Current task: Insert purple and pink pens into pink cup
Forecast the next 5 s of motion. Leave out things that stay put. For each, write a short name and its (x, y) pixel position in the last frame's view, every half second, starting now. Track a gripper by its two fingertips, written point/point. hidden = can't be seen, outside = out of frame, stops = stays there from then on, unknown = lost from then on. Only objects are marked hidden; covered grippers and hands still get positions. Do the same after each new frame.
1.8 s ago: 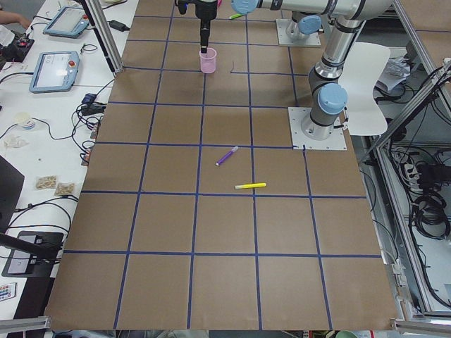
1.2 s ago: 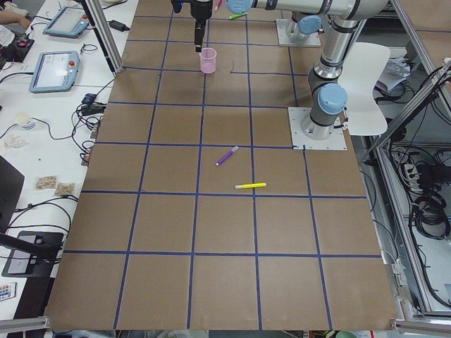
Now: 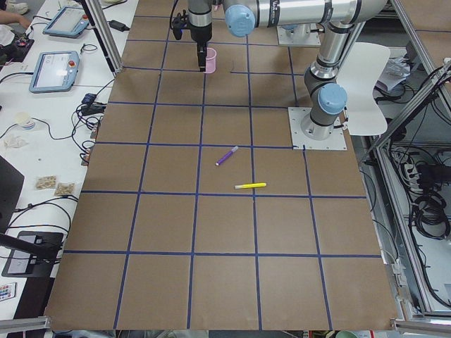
purple pen: (227, 156) (227, 156) (227, 156) (227, 156) (227, 156) (227, 156) (227, 156) (227, 155) (226, 153) (222, 145) (219, 131)
robot's left gripper: (203, 72)/(203, 57) (217, 112)/(211, 96) (226, 143)/(217, 128) (229, 156)/(220, 143) (224, 164)/(214, 150) (224, 164)/(216, 153) (224, 164)/(217, 154) (222, 161)/(220, 159) (220, 160)/(218, 157) (216, 149)/(214, 146) (211, 132)/(210, 129)
robot's right gripper: outside outside outside outside outside (227, 0)/outside (226, 1)/(218, 1) (223, 2)/(221, 1) outside outside outside

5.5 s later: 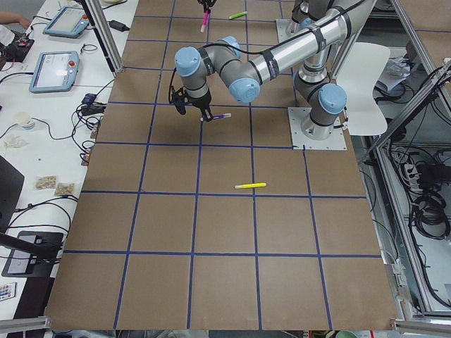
purple pen: (216, 117) (215, 114) (215, 112) (213, 107) (210, 100) (204, 85) (195, 62) (192, 47) (199, 46) (201, 48) (203, 50)
pink pen: (204, 21) hidden hidden hidden hidden hidden hidden (207, 57) stops
robot's left gripper: (209, 120)/(208, 118) (208, 116)/(207, 113) (208, 115)/(207, 112) (207, 112)/(206, 109) (205, 108)/(204, 105) (195, 85)/(194, 82) (184, 57)/(183, 54) (185, 44)/(185, 41) (192, 44)/(191, 42) (195, 48)/(194, 45) (199, 50)/(198, 48)
robot's right gripper: (210, 14)/(207, 13) (215, 28)/(212, 28) (216, 37)/(213, 37) (214, 40)/(211, 39) (216, 36)/(202, 31) (209, 11)/(196, 2) outside outside outside stops

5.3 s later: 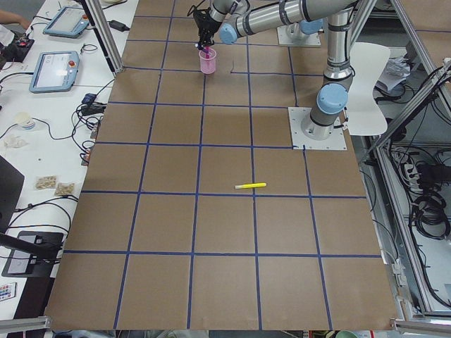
robot's left gripper: (200, 50)/(199, 48) (204, 55)/(201, 48) (202, 58)/(197, 45) (207, 62)/(204, 50) (213, 58)/(213, 45) (216, 57)/(216, 43) (218, 54)/(219, 40) (222, 51)/(223, 37) (224, 50)/(225, 36) (229, 47)/(229, 33) (230, 47)/(231, 33)

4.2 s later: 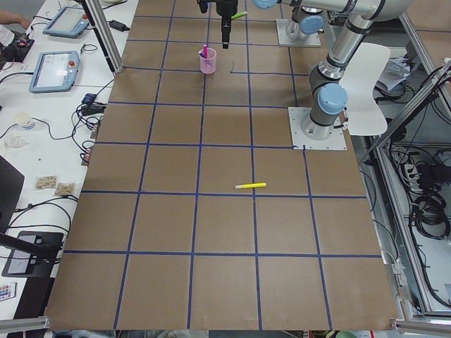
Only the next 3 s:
robot's left gripper: (226, 49)/(226, 35) (230, 47)/(230, 33) (230, 47)/(231, 33) (230, 47)/(231, 33) (227, 47)/(227, 33) (214, 50)/(214, 36) (204, 50)/(205, 36)

